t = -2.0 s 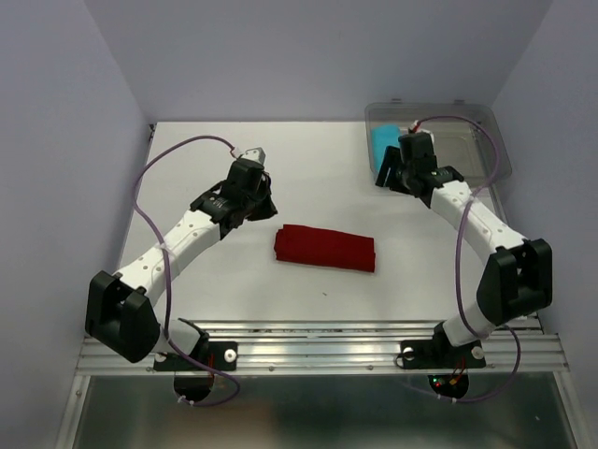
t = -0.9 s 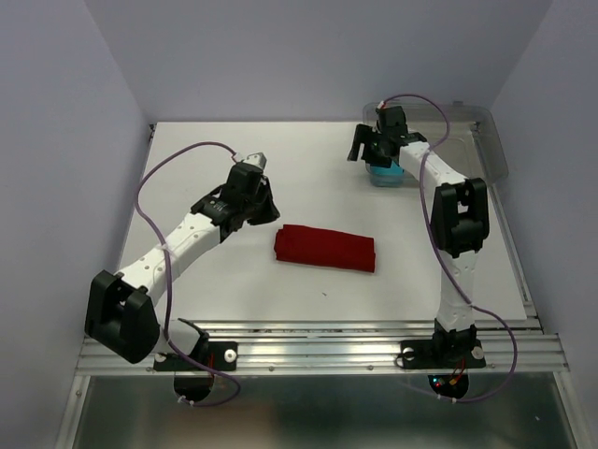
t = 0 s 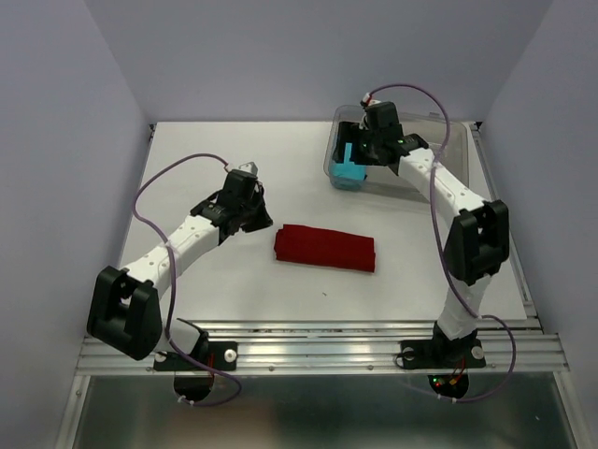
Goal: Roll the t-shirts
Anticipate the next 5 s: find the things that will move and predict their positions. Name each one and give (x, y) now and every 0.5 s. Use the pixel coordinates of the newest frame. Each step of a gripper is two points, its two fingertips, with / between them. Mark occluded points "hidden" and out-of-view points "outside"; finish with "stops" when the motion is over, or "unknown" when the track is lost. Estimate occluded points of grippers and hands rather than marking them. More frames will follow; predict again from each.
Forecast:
clear plastic bin: (397, 152) (397, 152) (397, 152) (397, 152) (397, 152) (397, 152) (398, 156) (399, 163) (401, 173) (403, 179) (403, 179)
robot's left gripper: (272, 222)/(272, 222) (266, 242)/(286, 234) (274, 253)/(292, 246) (291, 246)/(291, 246) (290, 245)/(290, 245) (285, 246)/(286, 246) stops
robot's right gripper: (333, 157)/(358, 159) (365, 222)/(392, 225) (360, 241)/(385, 246) (361, 255)/(383, 262) (358, 254)/(375, 263) (381, 187)/(406, 197) (419, 168)/(442, 183) (409, 191)/(431, 206) (397, 211)/(417, 227) (397, 213)/(419, 226) (363, 251)/(385, 261)

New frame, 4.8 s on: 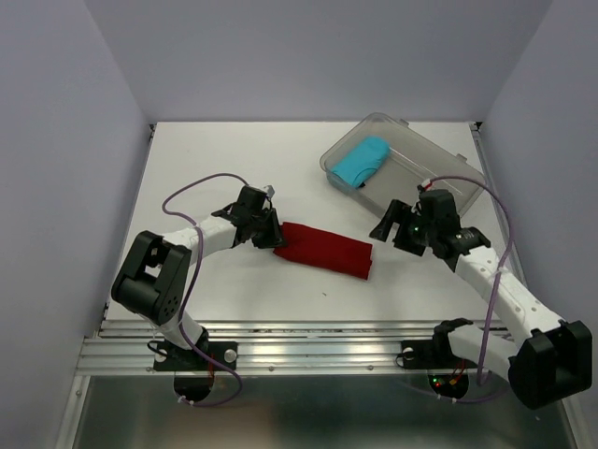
rolled red t-shirt: (323, 250) (323, 250) (323, 250) (321, 248) (318, 248) (319, 247) (318, 237) (320, 198) (369, 165) (388, 163) (390, 169)
robot's left gripper: (283, 244)/(285, 244) (283, 245)/(285, 244) (283, 245)/(285, 244) (282, 247)/(284, 246) (266, 252)/(288, 246) (281, 247)/(284, 245) (280, 239)/(281, 239) (280, 208)/(282, 207) (336, 176)/(339, 175) (369, 173)/(372, 172) (371, 185)/(374, 185)
robot's right gripper: (371, 233)/(394, 243) (358, 259)/(379, 272) (351, 253)/(368, 267) (355, 256)/(356, 256) (355, 254)/(355, 254) (354, 254)/(354, 254) (357, 239)/(357, 239) (362, 192)/(362, 192) (404, 151)/(404, 151) (417, 145)/(417, 145) (412, 153)/(412, 153)

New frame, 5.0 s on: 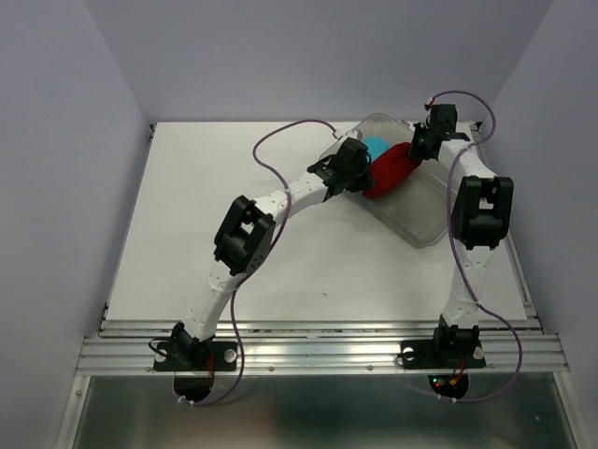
robot's left gripper: (371, 185)/(374, 184) (369, 184)/(372, 183) (371, 188)/(382, 185) (368, 188)/(387, 185) (355, 187)/(378, 184) (351, 176)/(372, 173) (336, 165)/(355, 162) (329, 164)/(348, 161) (331, 167)/(350, 164) (338, 173)/(356, 171) (365, 170)/(375, 169)
robot's right gripper: (412, 153)/(412, 153) (406, 154)/(406, 154) (403, 153)/(405, 153) (392, 149)/(409, 151) (390, 145)/(410, 148) (401, 119)/(425, 125) (385, 183)/(403, 197) (375, 191)/(383, 199) (378, 194)/(379, 195) (382, 197)/(384, 199) (400, 188)/(410, 197)

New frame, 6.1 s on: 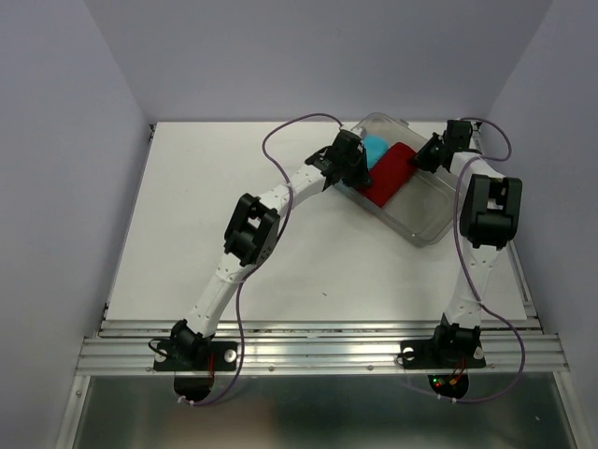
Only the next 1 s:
robot's left gripper: (371, 184)/(371, 184) (369, 166)/(369, 166) (341, 129)/(341, 129)
robot's right gripper: (409, 161)/(409, 161) (391, 161)/(393, 163) (362, 187)/(363, 188)

